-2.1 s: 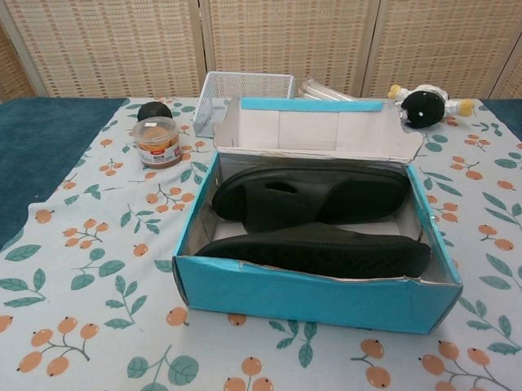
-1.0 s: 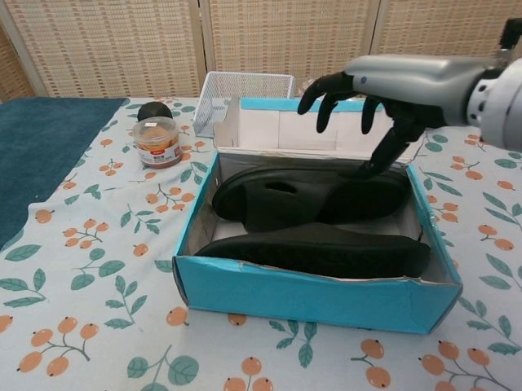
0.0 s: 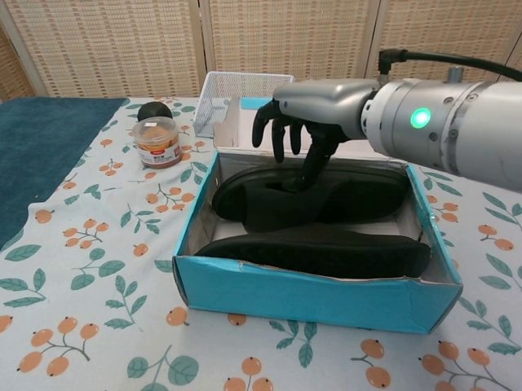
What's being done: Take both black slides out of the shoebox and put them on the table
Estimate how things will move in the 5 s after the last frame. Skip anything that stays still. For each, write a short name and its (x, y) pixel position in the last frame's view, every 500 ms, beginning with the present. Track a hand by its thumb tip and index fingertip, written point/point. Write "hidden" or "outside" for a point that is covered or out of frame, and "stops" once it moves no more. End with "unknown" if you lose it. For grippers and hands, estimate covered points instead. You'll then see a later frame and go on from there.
black slide sandal: (308, 198) (308, 198) (308, 198) (308, 199) (307, 203) (307, 203) (304, 181) (293, 165) (281, 188) (264, 196) (247, 204)
black slide sandal: (314, 257) (314, 257) (314, 257) (314, 257) (314, 257) (311, 260) (293, 252) (270, 243) (263, 270) (248, 267) (230, 269)
blue cardboard shoebox: (316, 223) (315, 223) (316, 223) (316, 223) (316, 223) (316, 226) (304, 216) (282, 208) (271, 233) (255, 229) (238, 230)
left robot hand: outside outside outside outside outside outside outside outside outside (32, 253)/(73, 163) (94, 278)/(163, 191)
right robot hand: (272, 187)/(256, 146) (270, 186)/(253, 145) (273, 183)/(253, 139) (272, 193)/(254, 153) (281, 214)/(259, 173) (279, 214)/(267, 181) (272, 180)/(266, 149) (261, 156)/(256, 123) (247, 178)/(242, 150) (229, 187)/(226, 160) (212, 196)/(210, 169)

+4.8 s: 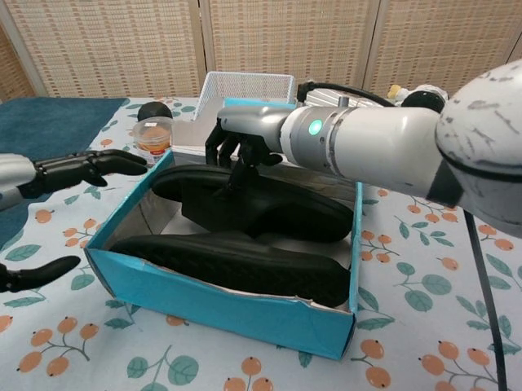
black slide sandal: (249, 203) (245, 205) (232, 205) (229, 164) (280, 72) (416, 85) (493, 149) (475, 164) (466, 171) stops
black slide sandal: (231, 268) (228, 271) (223, 284) (222, 286) (214, 276) (228, 273) (226, 268) stops
blue cardboard shoebox: (239, 230) (236, 231) (227, 238) (227, 241) (219, 240) (232, 235) (235, 230) stops
left robot hand: (79, 260)/(146, 170) (117, 305)/(188, 223) (148, 326)/(213, 253) (151, 323)/(215, 253) (143, 303)/(204, 231) (157, 294)/(215, 222) (162, 288)/(217, 218) (165, 282)/(221, 207) (156, 273)/(212, 195) (124, 257)/(177, 178) (101, 244)/(150, 170)
right robot hand: (214, 195)/(212, 169) (210, 196)/(208, 169) (196, 193)/(199, 165) (200, 140)/(204, 106) (268, 32)/(273, 0) (400, 50)/(396, 4) (476, 131)/(466, 99) (482, 131)/(456, 84) (463, 135)/(428, 79) (378, 193)/(306, 113) (267, 254)/(203, 172)

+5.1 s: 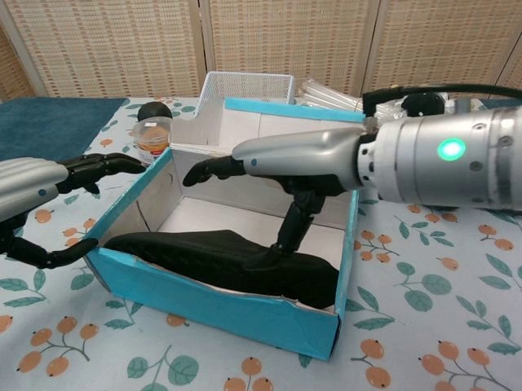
black slide sandal: (223, 267) (223, 267) (226, 266) (223, 237) (271, 201) (389, 164) (475, 176) (503, 188) (495, 222) (494, 239) (494, 258)
left robot hand: (97, 242)/(145, 169) (97, 244)/(146, 173) (103, 239)/(157, 189) (94, 235)/(161, 202) (95, 232)/(157, 188) (107, 230)/(158, 163) (102, 206)/(142, 125) (104, 212)/(145, 131) (107, 232)/(150, 151) (101, 240)/(143, 159) (104, 245)/(147, 164)
right robot hand: (244, 266)/(184, 184) (227, 276)/(187, 214) (231, 280)/(196, 231) (214, 242)/(185, 204) (264, 196)/(235, 163) (395, 155)/(360, 122) (503, 166)/(480, 135) outside (520, 220)/(480, 195) (520, 235)/(493, 217) (520, 237)/(491, 205)

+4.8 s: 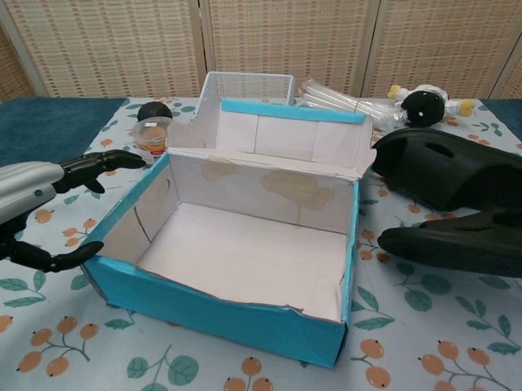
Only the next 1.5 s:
black slide sandal: (495, 243) (493, 280) (492, 310) (492, 310)
left robot hand: (103, 244)/(145, 164) (106, 246)/(149, 166) (110, 247)/(153, 167) (113, 243)/(155, 169)
right robot hand: (520, 244)/(495, 218) (520, 226)/(486, 186) (520, 200)/(475, 154) (512, 154)/(461, 127)

